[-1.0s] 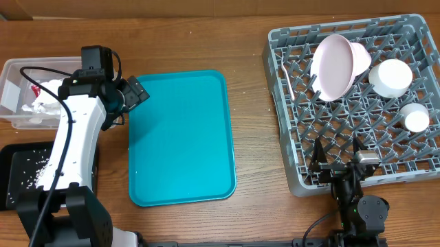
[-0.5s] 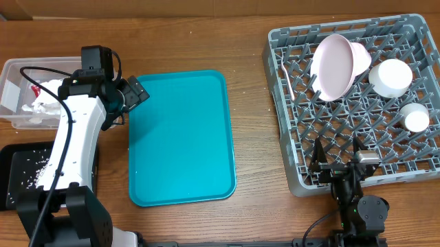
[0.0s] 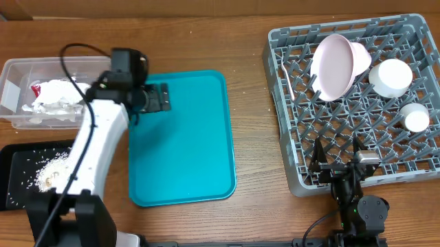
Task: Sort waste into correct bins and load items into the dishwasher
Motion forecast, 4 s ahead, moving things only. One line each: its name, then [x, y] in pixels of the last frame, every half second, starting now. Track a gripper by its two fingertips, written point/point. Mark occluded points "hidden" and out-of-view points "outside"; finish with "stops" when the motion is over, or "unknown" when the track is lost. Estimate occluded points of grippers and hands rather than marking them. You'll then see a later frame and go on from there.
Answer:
robot's left gripper: [129, 103]/[163, 98] [126, 126]/[160, 124] [128, 151]/[161, 149] [123, 151]/[158, 150] [108, 148]/[145, 144] stops

